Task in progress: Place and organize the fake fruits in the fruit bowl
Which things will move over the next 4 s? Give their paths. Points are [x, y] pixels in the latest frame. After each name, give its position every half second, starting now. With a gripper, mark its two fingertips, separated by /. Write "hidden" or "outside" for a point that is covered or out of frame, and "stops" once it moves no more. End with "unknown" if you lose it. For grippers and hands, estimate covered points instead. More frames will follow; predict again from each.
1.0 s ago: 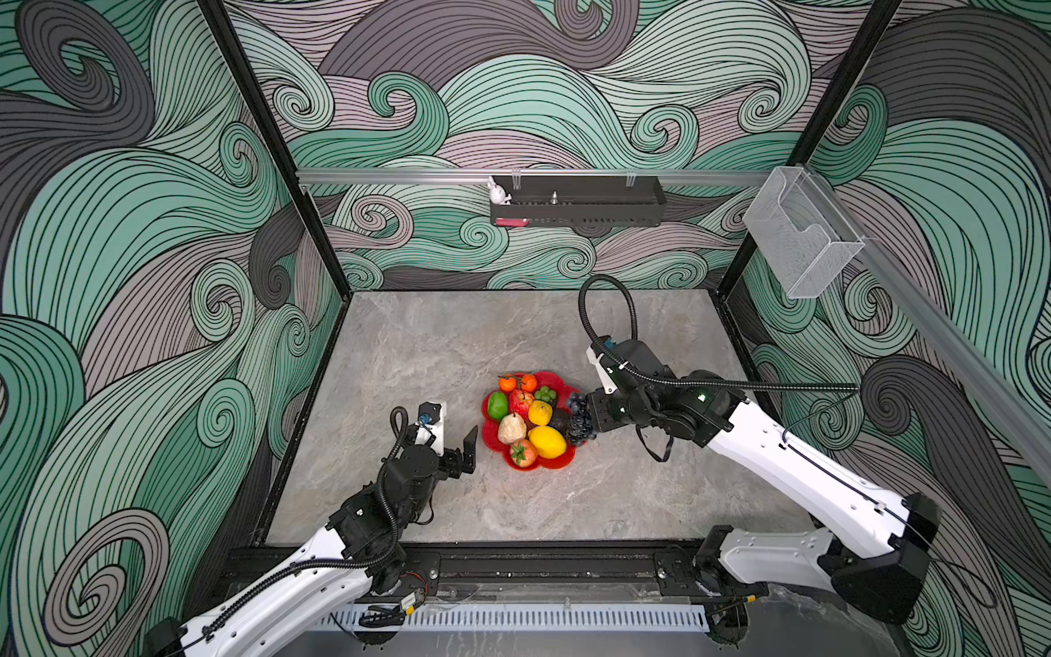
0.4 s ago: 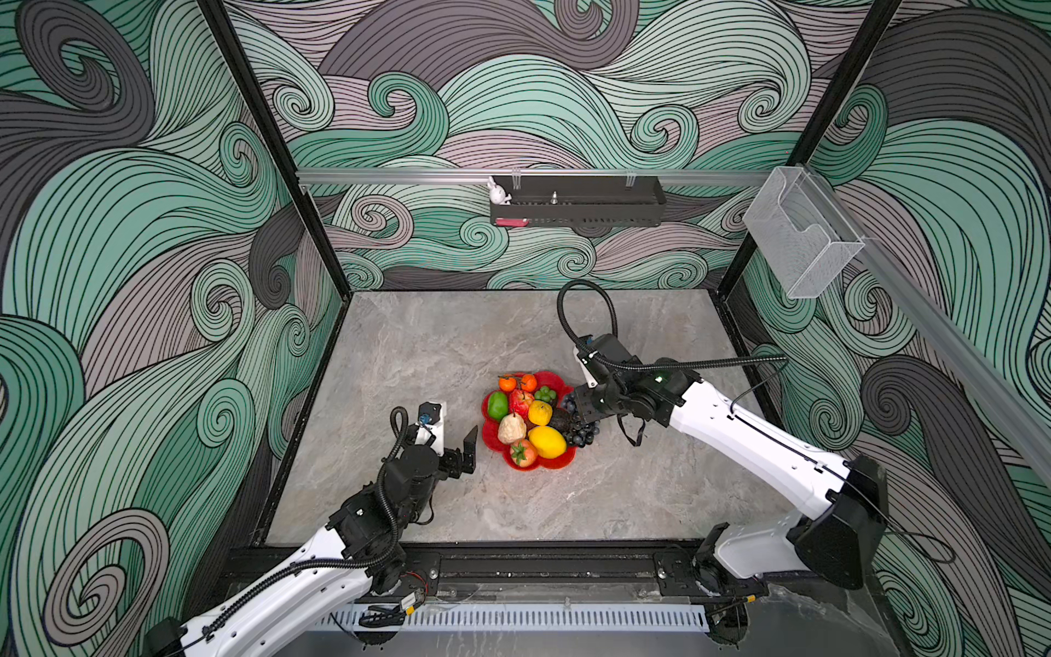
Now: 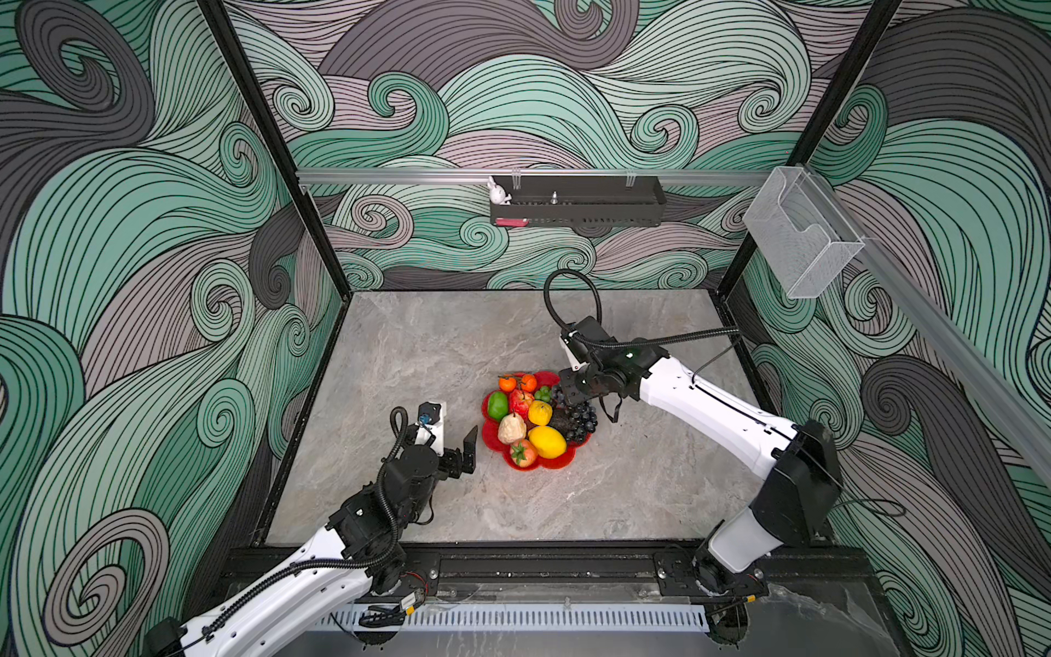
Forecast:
robot's left gripper: [433, 420]/[476, 428] [433, 420]/[476, 428] [433, 420]/[476, 428] [429, 419]/[473, 427] [396, 403]/[443, 394] [351, 398]/[392, 380] [361, 391]/[401, 379] [375, 389]/[413, 381] [375, 389]/[414, 381]
robot's right gripper: [571, 386]/[571, 386] [562, 387]/[563, 387] [554, 385]/[566, 382] [578, 368]/[610, 359] [637, 366]/[685, 361] [672, 388]/[717, 393] [669, 378]/[712, 384] [655, 377]/[695, 380] [653, 377]/[692, 379]

